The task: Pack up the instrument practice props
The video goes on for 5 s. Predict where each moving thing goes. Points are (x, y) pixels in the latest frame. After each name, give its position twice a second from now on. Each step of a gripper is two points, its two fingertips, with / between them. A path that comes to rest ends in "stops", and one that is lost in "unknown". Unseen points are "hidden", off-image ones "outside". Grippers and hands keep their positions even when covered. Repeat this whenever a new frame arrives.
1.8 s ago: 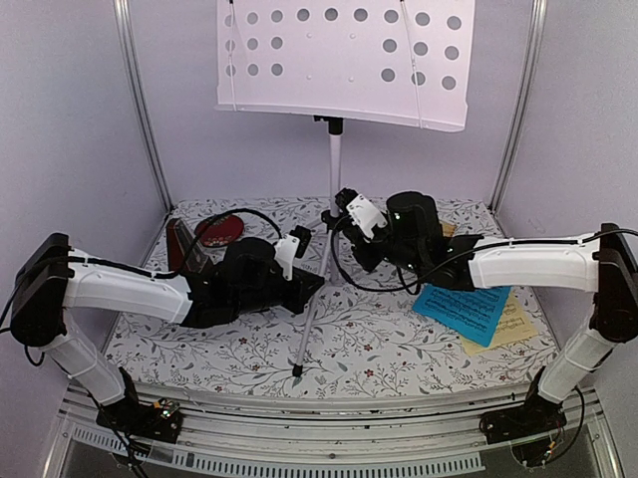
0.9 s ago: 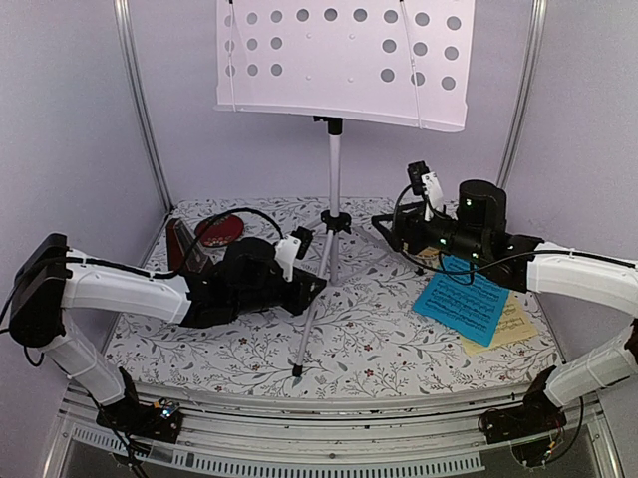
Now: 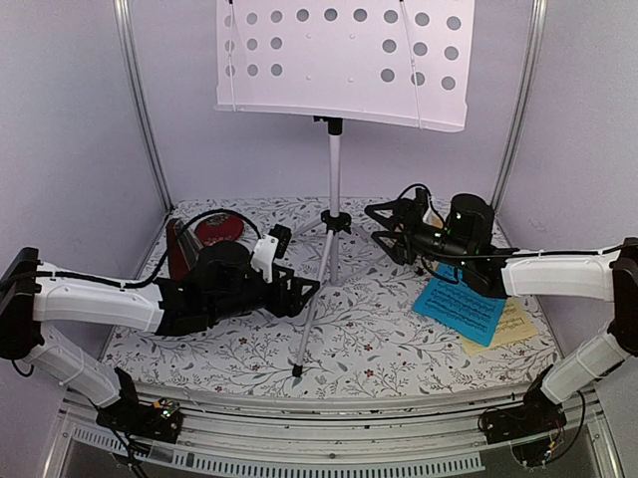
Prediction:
white perforated music stand: (337, 171) (337, 171) (337, 171) (336, 171) (336, 171) (336, 171) (336, 171) (336, 171) (336, 171) (335, 171) (314, 177)
robot's left gripper: (293, 273)/(318, 284) (293, 272)/(318, 284) (292, 272)/(317, 284) (293, 273)/(318, 285) (293, 274)/(318, 285) (294, 261)/(318, 268) (301, 262)/(319, 267) (311, 262)/(326, 266) (314, 267)/(325, 270) (320, 266)/(323, 267) (298, 270)/(301, 271)
robot's right gripper: (367, 209)/(373, 235) (350, 217)/(354, 238) (346, 223)/(348, 236) (343, 226)/(345, 236) (343, 229)/(344, 234) (378, 194)/(384, 209) (352, 168)/(357, 166) (331, 158)/(332, 152) (325, 136)/(325, 131) (323, 134)/(323, 130) (300, 146)/(300, 141)

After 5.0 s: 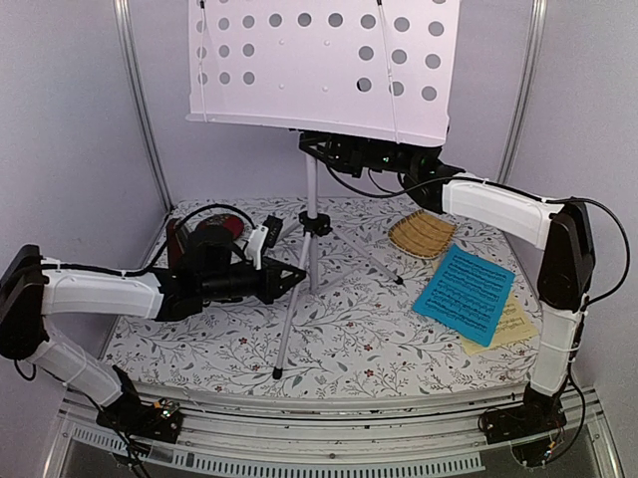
white perforated music stand: (315, 177) (302, 177) (308, 171) (315, 169) (318, 168) (322, 168) (320, 184) (315, 207) (299, 242) (293, 269) (302, 278)
robot's left gripper: (300, 270)/(302, 271) (294, 257)/(297, 259) (300, 250)/(303, 252) (307, 246)/(315, 252) (295, 243)/(323, 260) (312, 234)/(342, 248) (325, 243)/(339, 250) (302, 272)/(315, 278) (284, 301)/(298, 303) (286, 321)/(301, 318) (293, 325)/(308, 323)
robot's right gripper: (301, 145)/(301, 141) (288, 162)/(288, 158) (293, 166)/(294, 162) (298, 172)/(299, 168) (294, 180)/(295, 174) (301, 176)/(302, 171) (314, 167)/(317, 165) (343, 161)/(354, 164) (391, 230)/(413, 241) (433, 212)/(457, 226) (439, 216)/(463, 230)

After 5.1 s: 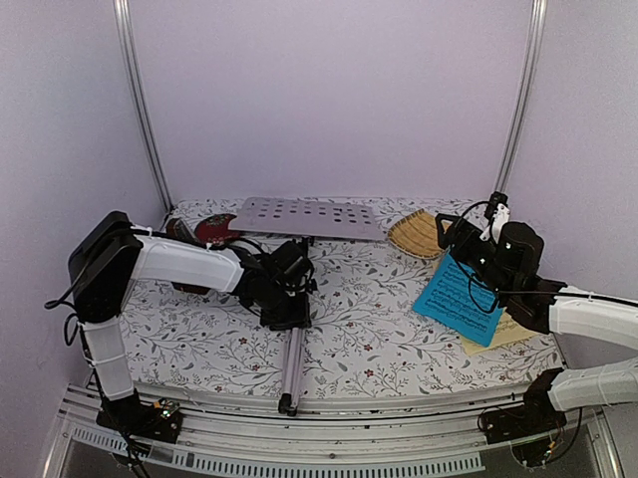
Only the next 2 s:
robot's left gripper: (293, 325)/(309, 323) (294, 299)/(320, 299) (255, 190)/(285, 189) (113, 237)/(142, 223) (121, 259)/(151, 248)
robot's right gripper: (439, 216)/(463, 230) (439, 216)/(463, 230) (421, 167)/(450, 170) (495, 213)/(521, 222) (496, 225)/(525, 225)

